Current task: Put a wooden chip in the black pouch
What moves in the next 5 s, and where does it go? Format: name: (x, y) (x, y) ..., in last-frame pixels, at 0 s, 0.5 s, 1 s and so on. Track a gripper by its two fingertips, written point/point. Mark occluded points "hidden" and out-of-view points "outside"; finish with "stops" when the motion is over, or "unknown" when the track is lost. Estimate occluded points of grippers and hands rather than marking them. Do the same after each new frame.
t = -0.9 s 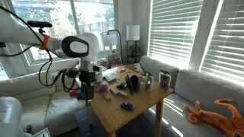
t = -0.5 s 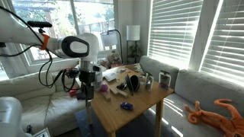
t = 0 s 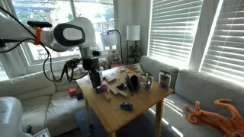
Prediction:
gripper: (99, 92)/(96, 88) (114, 89)/(113, 82) (118, 90)/(117, 82) (121, 94)/(122, 83) (122, 100)/(124, 90) (122, 97)/(125, 87) (123, 100)/(126, 89) (124, 97)/(127, 87) (125, 99)/(127, 90) (124, 98)/(125, 94) (123, 99)/(123, 96)

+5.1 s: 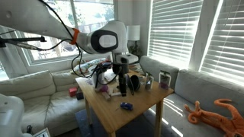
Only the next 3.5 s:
light wooden chip: (118, 94) (127, 81) (135, 75) (143, 73) (142, 75) (141, 77) (142, 79) (144, 83)
clear pouch with green top: (149, 82) (149, 82) (149, 82) (149, 82) (148, 82) (147, 83) (146, 85) (145, 91)
gripper: (125, 97)/(124, 94) (132, 81)/(131, 79) (142, 73)/(143, 70) (150, 75)/(152, 72) (144, 74)/(147, 71) (138, 78)/(141, 76) (133, 78)/(137, 75) (132, 73)/(141, 66)

